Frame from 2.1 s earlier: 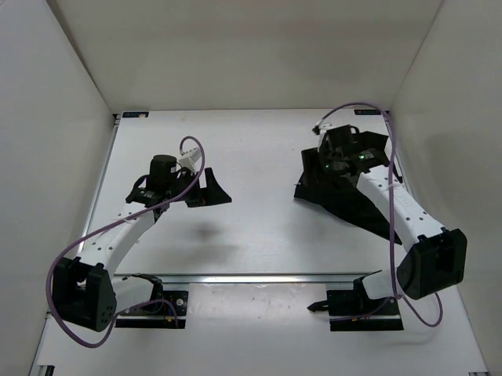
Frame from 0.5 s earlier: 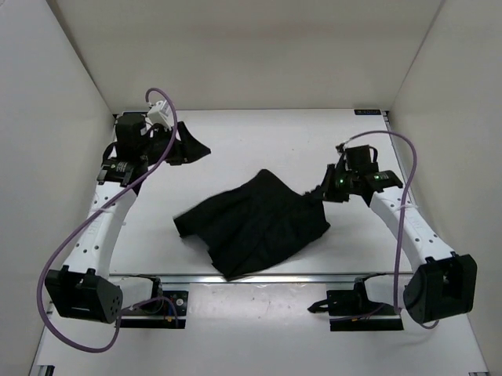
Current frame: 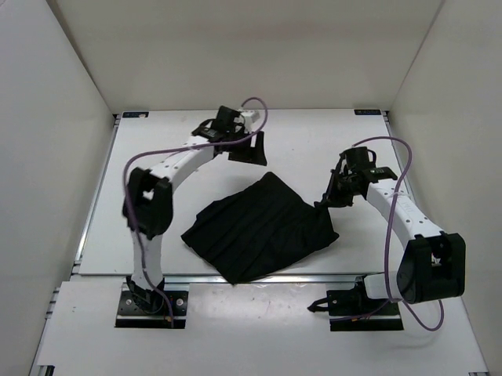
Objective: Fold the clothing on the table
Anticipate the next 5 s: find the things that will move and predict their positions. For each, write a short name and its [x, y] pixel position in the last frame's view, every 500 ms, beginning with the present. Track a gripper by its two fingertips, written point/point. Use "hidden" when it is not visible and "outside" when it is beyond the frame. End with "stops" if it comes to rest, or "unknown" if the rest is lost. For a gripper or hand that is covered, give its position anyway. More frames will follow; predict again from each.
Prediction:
black pleated skirt: [260, 228] [260, 228] [259, 232] [259, 137] [271, 171] [272, 174] [269, 176] [265, 196] [265, 203] [267, 205] [267, 220]
left gripper: [266, 164]/[263, 133] [259, 172]/[271, 172] [265, 180]/[269, 180] [205, 126]/[200, 115] [212, 217]/[196, 191] [209, 204]/[211, 194] [213, 204]/[214, 201] [217, 231]/[217, 228] [216, 240]/[216, 237] [213, 245]/[213, 242] [209, 255]/[209, 251]
right gripper: [316, 207]/[315, 203] [314, 208]/[313, 204] [311, 206]/[310, 203] [313, 127]/[316, 116] [310, 219]/[317, 193] [314, 224]/[309, 214] [311, 217]/[310, 213] [313, 235]/[312, 231] [314, 242]/[313, 238] [315, 246]/[314, 242] [317, 260]/[316, 256]

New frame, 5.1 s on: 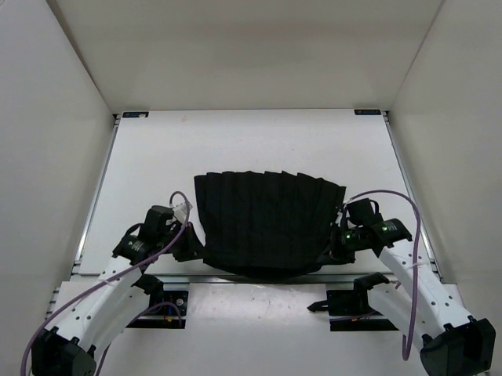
black pleated skirt: [267, 223] [268, 182] [266, 176] [265, 176] [267, 182] [264, 195] [248, 203] [246, 206] stops
left gripper: [208, 257]/[208, 253] [210, 167]/[212, 163] [210, 155]/[216, 139] [214, 174]/[220, 166] [220, 196]/[226, 193] [230, 214]/[235, 211] [231, 217]/[235, 213] [222, 218]/[226, 213] [218, 220]/[221, 215] [215, 215]/[217, 211] [209, 204]/[209, 200]
right gripper: [318, 263]/[317, 259] [315, 156]/[312, 152] [335, 183]/[324, 171] [329, 189]/[323, 180] [328, 191]/[326, 186] [311, 185]/[310, 181] [258, 192]/[256, 188] [238, 207]/[235, 194] [247, 195]/[244, 171] [265, 195]/[260, 168] [249, 197]/[244, 172]

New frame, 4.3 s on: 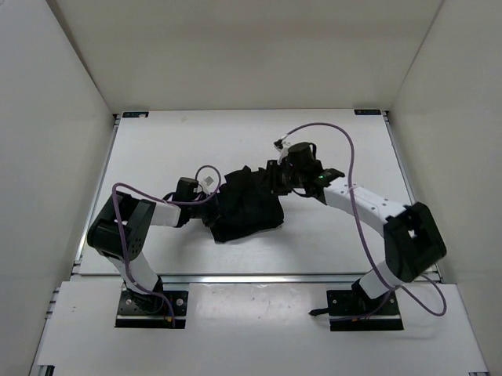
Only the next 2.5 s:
left gripper: [217, 220]/[220, 215] [212, 209]/[212, 205] [206, 198]/[204, 195] [201, 189]/[197, 186] [209, 186]/[178, 163] [215, 204]/[192, 172]
right gripper: [273, 193]/[268, 166] [257, 196]/[251, 170] [240, 198]/[235, 174] [222, 201]/[216, 175] [228, 191]/[223, 167] [290, 207]/[302, 176]

